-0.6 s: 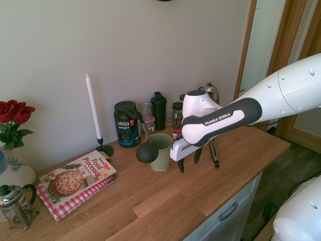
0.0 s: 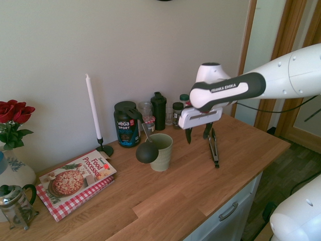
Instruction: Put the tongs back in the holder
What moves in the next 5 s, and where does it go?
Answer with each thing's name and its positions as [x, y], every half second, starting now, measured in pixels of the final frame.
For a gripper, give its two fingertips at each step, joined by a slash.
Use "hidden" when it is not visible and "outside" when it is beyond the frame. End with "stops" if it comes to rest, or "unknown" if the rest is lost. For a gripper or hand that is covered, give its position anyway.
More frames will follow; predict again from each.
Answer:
metal tongs with black tips: [214, 147] [214, 147] [214, 147] [214, 147] [214, 147] [214, 147] [211, 138] [201, 116] [186, 110] [169, 124] [162, 135]
robot gripper: [189, 144]/[205, 139] [191, 142]/[206, 139] [194, 140]/[208, 140] [197, 139]/[210, 140] [202, 141]/[210, 141] [207, 141]/[210, 141] [206, 130]/[210, 130] [199, 106]/[202, 106] [183, 101]/[187, 101] [165, 116]/[169, 115] [159, 127]/[162, 125]

